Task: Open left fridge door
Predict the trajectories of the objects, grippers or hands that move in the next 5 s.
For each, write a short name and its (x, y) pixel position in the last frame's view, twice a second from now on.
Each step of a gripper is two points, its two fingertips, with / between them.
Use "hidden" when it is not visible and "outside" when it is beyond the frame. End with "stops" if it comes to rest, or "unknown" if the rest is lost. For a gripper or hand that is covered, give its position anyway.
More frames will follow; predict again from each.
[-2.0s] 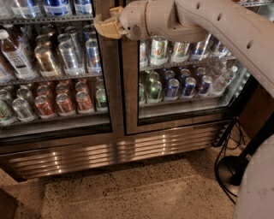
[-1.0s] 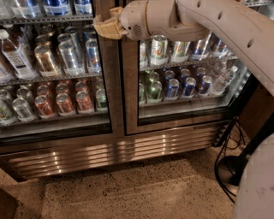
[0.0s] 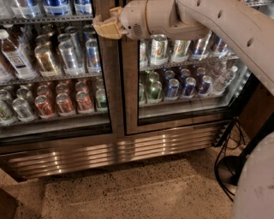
robot gripper: (93, 23)/(95, 19) (93, 23)/(94, 20) (93, 24)/(94, 20) (92, 24)/(94, 20) (92, 24)/(94, 21) (92, 25)/(93, 21) (92, 25)/(93, 22) (91, 26)/(93, 22) stops

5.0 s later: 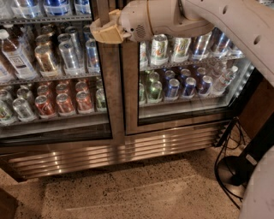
robot gripper: (91, 27)/(92, 24) (91, 27)/(91, 24) (90, 27)/(91, 24) (90, 28)/(91, 24) (89, 29)/(91, 26) (89, 29)/(91, 26) (89, 30)/(90, 27) (89, 31)/(90, 27) (89, 31)/(90, 27) (88, 33)/(90, 29) (88, 33)/(89, 29)

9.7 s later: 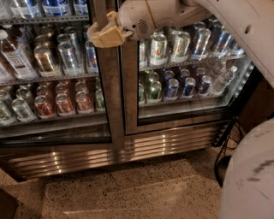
robot gripper: (87, 33)/(89, 29) (88, 33)/(89, 29) (88, 34)/(89, 30) (88, 34)/(89, 30) (88, 35)/(89, 31) (88, 36)/(89, 32) (88, 36)/(89, 32) (87, 39)/(88, 34) (88, 47)/(88, 36) (88, 53)/(88, 38) (88, 61)/(88, 38)

